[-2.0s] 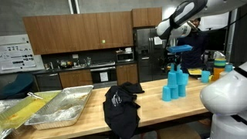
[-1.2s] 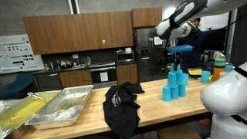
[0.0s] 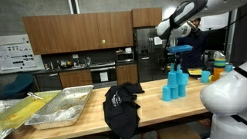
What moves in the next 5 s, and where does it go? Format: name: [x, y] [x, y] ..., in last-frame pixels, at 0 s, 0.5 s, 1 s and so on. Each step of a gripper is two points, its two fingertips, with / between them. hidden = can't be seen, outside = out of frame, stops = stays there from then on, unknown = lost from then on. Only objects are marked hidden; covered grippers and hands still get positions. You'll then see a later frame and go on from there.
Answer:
gripper: [175, 71]/[164, 73] [175, 71]/[164, 73] [172, 66]/[162, 68] [169, 53]/[159, 56] [173, 49]/[164, 53] [178, 48]/[169, 52] [180, 48]/[170, 51] [180, 50]/[170, 53] [184, 53]/[174, 56] [183, 57]/[173, 59] [177, 59]/[167, 61]

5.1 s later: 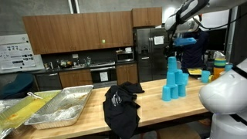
gripper: [177, 59]/[167, 60] [180, 56]/[173, 57] [180, 54]/[177, 55] [180, 55]/[174, 55] [180, 55]/[174, 55] [181, 53]/[172, 55] [178, 53]/[169, 55] [178, 54]/[169, 56] [179, 54]/[171, 56] [179, 54]/[171, 57] [179, 56]/[171, 58]

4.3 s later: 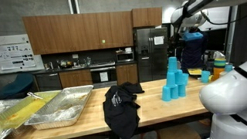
blue plastic cup: [173, 64] [173, 64] [173, 64] [173, 64] [173, 64] [173, 64] [173, 64] [175, 62] [179, 61] [186, 61] [193, 64]
gripper: [179, 54]/[171, 56] [179, 55]/[171, 57] [178, 56]/[170, 58] [178, 57]/[170, 59] [177, 57]/[169, 60] [175, 59]/[170, 60] [175, 58]/[170, 60] [177, 56]/[172, 57] [181, 54]/[176, 56] [189, 55]/[183, 56] [197, 58]/[191, 59]

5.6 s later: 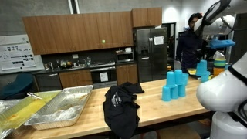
blue plastic cup: [201, 68] [205, 70] [207, 73] [208, 75] [208, 75] [208, 75] [210, 76] stops
gripper: [205, 62]/[198, 63] [210, 64]/[203, 65] [211, 68]/[204, 69] [211, 68]/[204, 70] [211, 68]/[204, 70] [211, 68]/[204, 70] [213, 70]/[206, 72] [215, 72]/[208, 73] stops

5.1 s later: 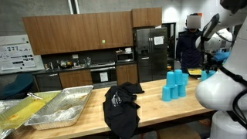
blue plastic cup: [211, 78] [211, 78] [211, 78] [211, 78] [211, 78] [211, 78] [211, 78] [211, 78] [211, 78] [209, 80] [207, 82]

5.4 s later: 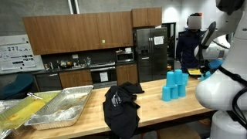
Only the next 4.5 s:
gripper: [212, 75]/[204, 77] [215, 79]/[206, 80] [216, 83]/[208, 83] [219, 78]/[210, 79] [218, 80]/[210, 81] [218, 83]/[211, 84] stops

